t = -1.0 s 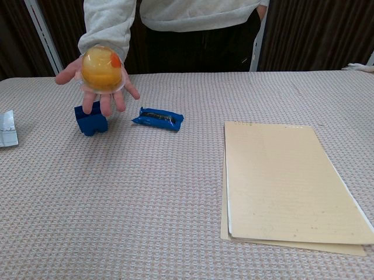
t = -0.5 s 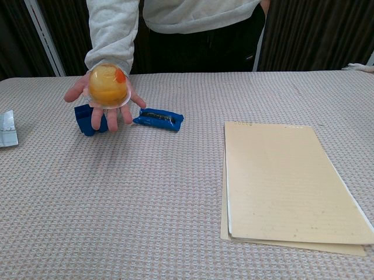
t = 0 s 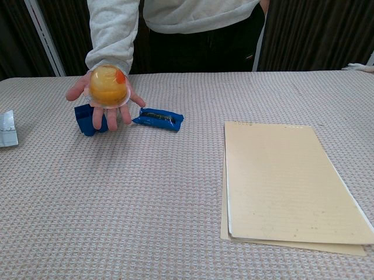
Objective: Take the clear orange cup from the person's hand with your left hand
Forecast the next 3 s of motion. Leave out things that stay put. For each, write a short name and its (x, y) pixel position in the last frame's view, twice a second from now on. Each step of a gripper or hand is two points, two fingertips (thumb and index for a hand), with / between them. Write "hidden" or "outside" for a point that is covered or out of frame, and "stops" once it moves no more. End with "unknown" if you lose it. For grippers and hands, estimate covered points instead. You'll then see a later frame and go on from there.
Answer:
clear orange jelly cup: (109, 87) (102, 85) (100, 83) (94, 90) (95, 76) (59, 68) (23, 148)
robot gripper: outside (104, 58)/(78, 104) (115, 61)/(95, 101) (112, 79)/(102, 101) (112, 65)/(104, 86) (75, 35)/(64, 80) (46, 130)/(21, 161)
person's hand: (68, 99)/(97, 128) (67, 96)/(90, 126) (61, 96)/(88, 125) (54, 99)/(80, 132) (56, 101)/(82, 128) (59, 99)/(86, 124) (62, 98)/(89, 123)

